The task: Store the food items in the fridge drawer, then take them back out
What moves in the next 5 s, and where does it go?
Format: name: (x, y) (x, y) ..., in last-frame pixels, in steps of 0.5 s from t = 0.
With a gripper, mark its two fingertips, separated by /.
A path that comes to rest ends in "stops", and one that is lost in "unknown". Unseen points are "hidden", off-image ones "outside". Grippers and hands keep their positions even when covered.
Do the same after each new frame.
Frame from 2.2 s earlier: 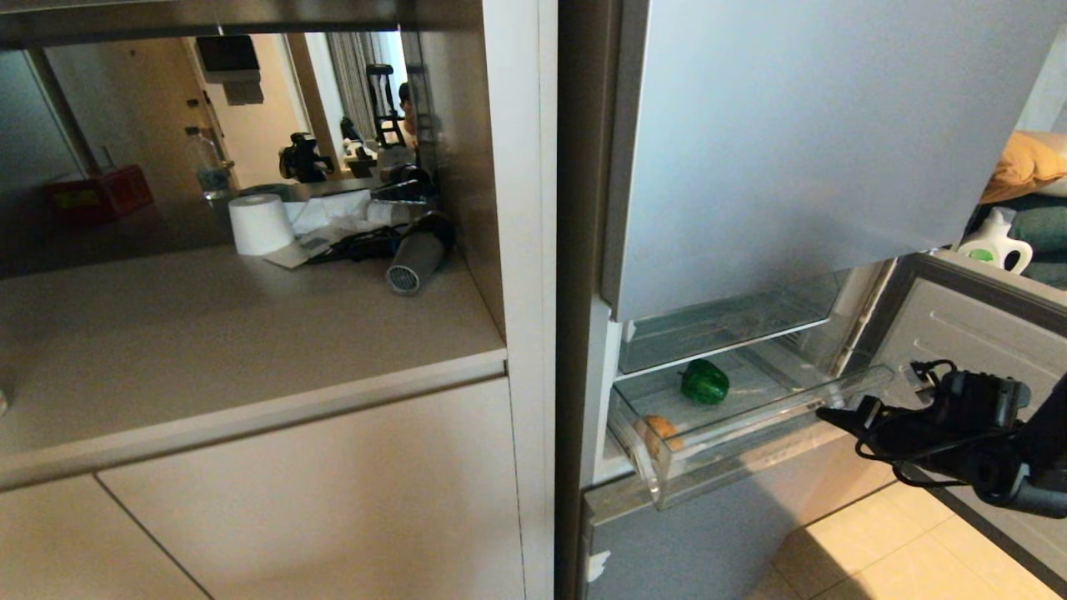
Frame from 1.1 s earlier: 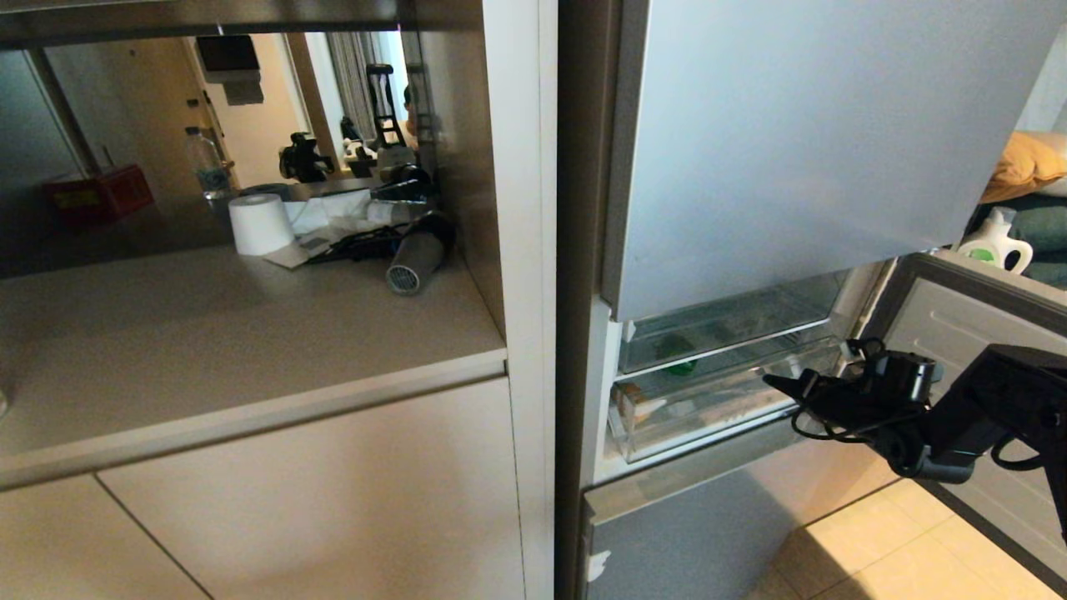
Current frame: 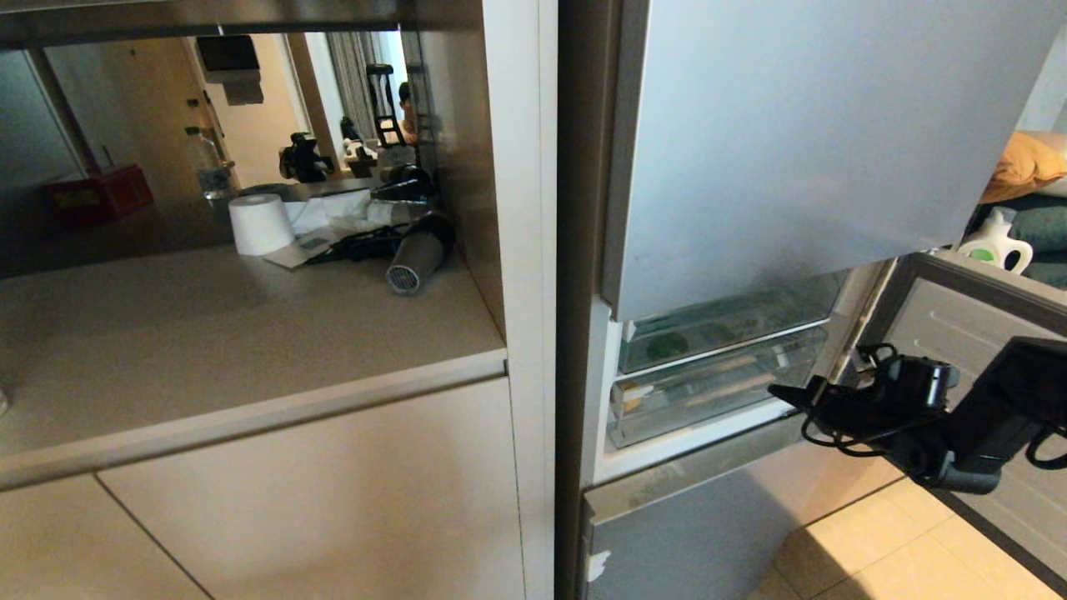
robot's right gripper: (775, 386)/(775, 387) (900, 361)/(901, 361) outside outside outside outside stops

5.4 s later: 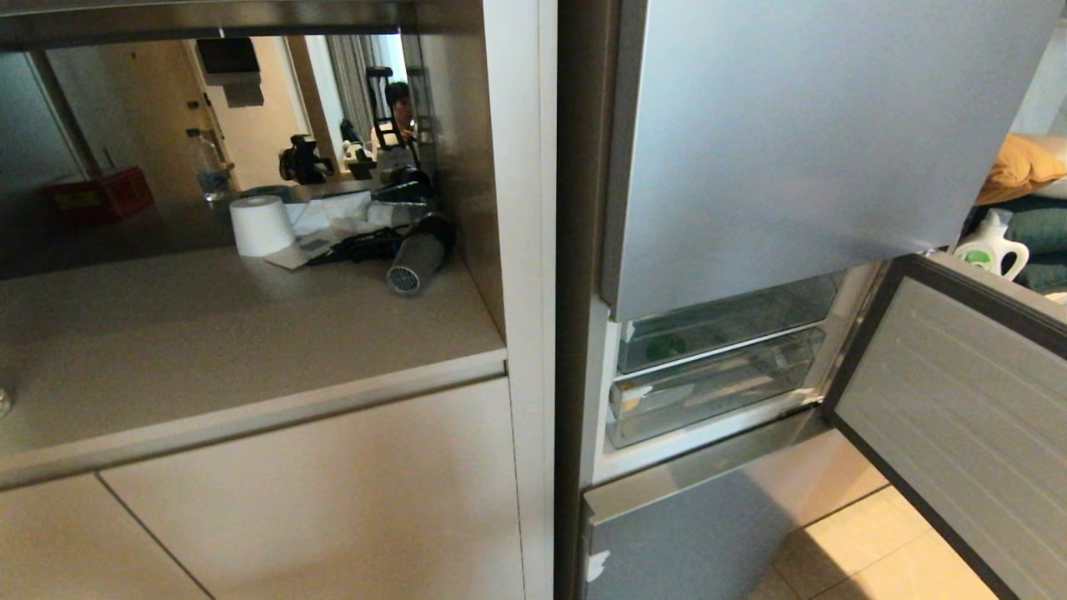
silver fridge door with taped handle: (990, 438) (986, 443) (982, 448) (977, 453) (972, 456) (967, 460) (961, 462) (956, 465) (949, 466) (942, 467) (915, 464)

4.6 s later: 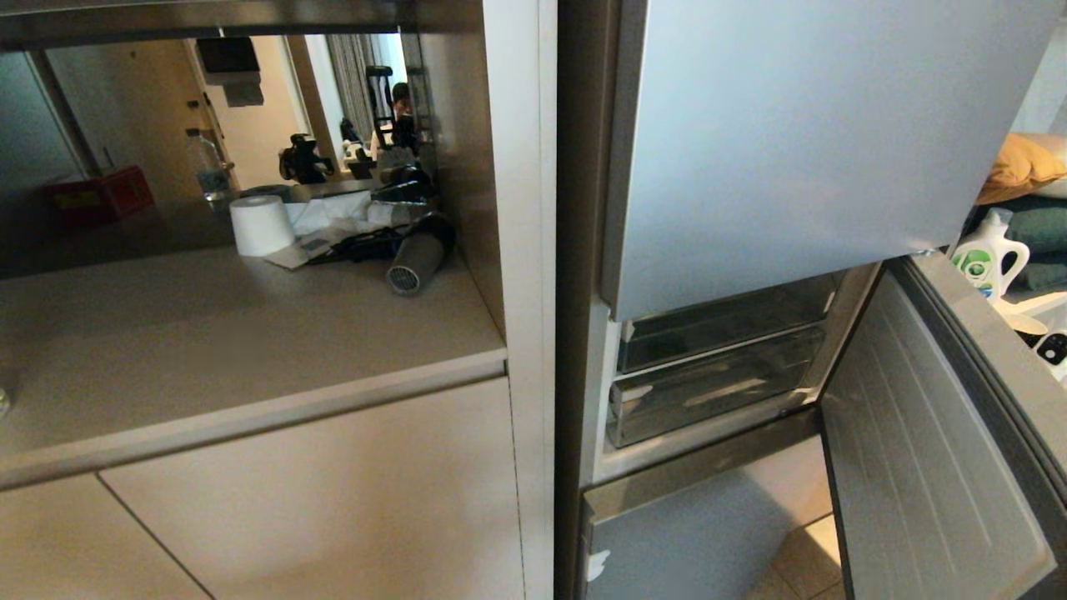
silver fridge door with taped handle: (940, 467) (909, 463) (878, 460) (844, 454) (784, 411) (765, 385) (764, 383) (764, 383) (764, 383) (765, 384) (789, 392)
robot's right gripper: outside outside (1011, 529)/(1012, 531) (874, 477)/(876, 479) (763, 414)/(764, 415) (718, 385)/(719, 385) (740, 373)/(741, 373) (947, 464)/(948, 464) outside outside outside

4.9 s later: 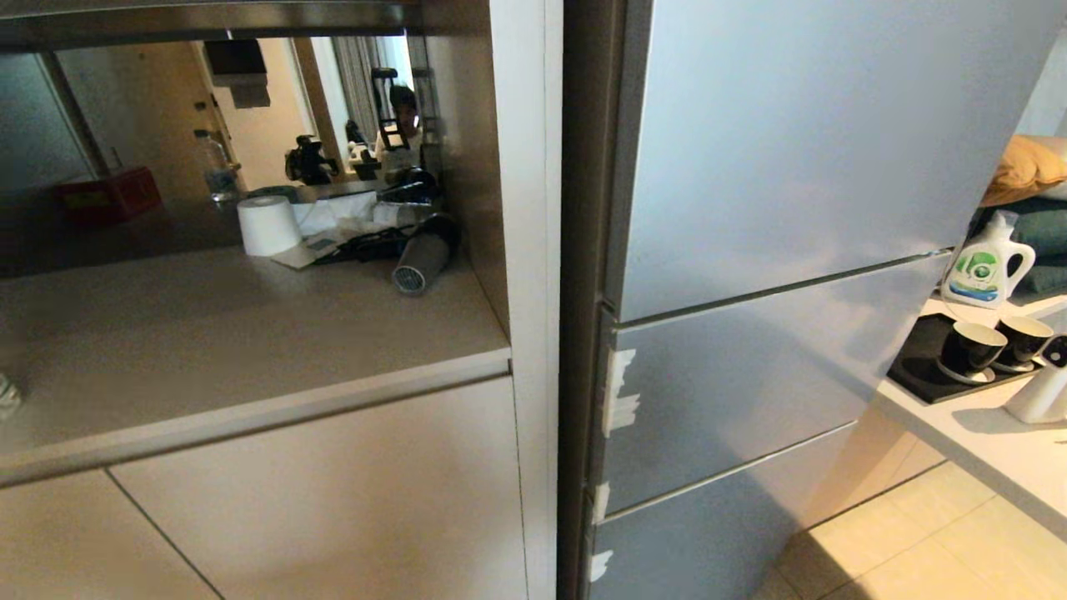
silver fridge door with taped handle: (769, 385) (910, 435) (979, 467) (975, 462) (931, 440) (792, 406) (638, 371) (596, 357) (595, 351) (595, 339) (594, 321)

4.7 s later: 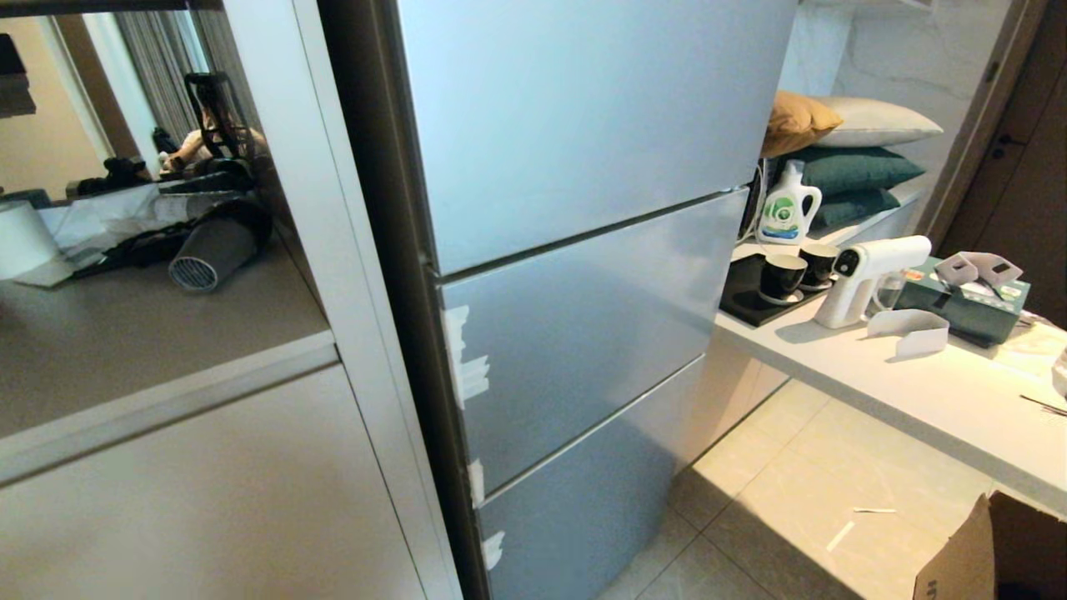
silver fridge door with taped handle: (595, 333) (594, 315) (592, 290) (591, 270) (590, 255) stops
robot's left gripper: outside outside outside outside (64, 501)/(66, 503) (273, 297)/(276, 297) (339, 258)/(343, 258) (367, 226)/(371, 225) (392, 207)/(395, 207) (398, 204)/(401, 204) (415, 213)/(418, 213)

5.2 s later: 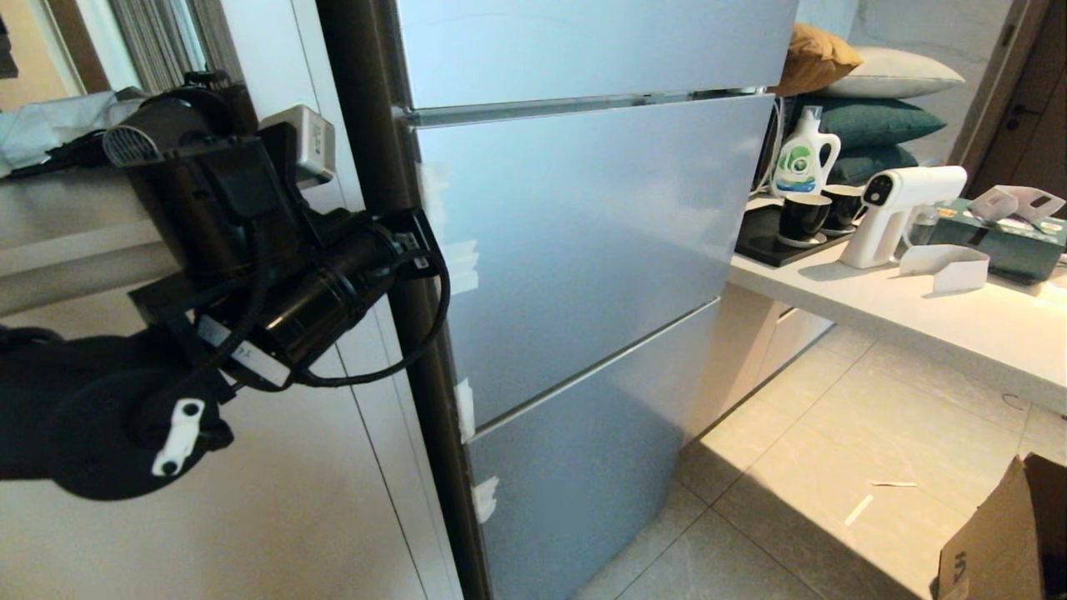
silver fridge door with taped handle: (590, 255) (602, 260) (603, 261) (612, 266) (629, 273) (692, 285) (835, 305) (906, 295) (919, 273) stops
robot's left gripper: (425, 215)/(428, 215) (448, 230)/(452, 230) (444, 239)/(447, 239) (457, 265)/(460, 265) (492, 290)/(495, 290) (542, 331)/(545, 332) (591, 350)/(595, 351) (476, 283)/(479, 283) (402, 251)/(405, 251) (67, 210)/(71, 209) outside

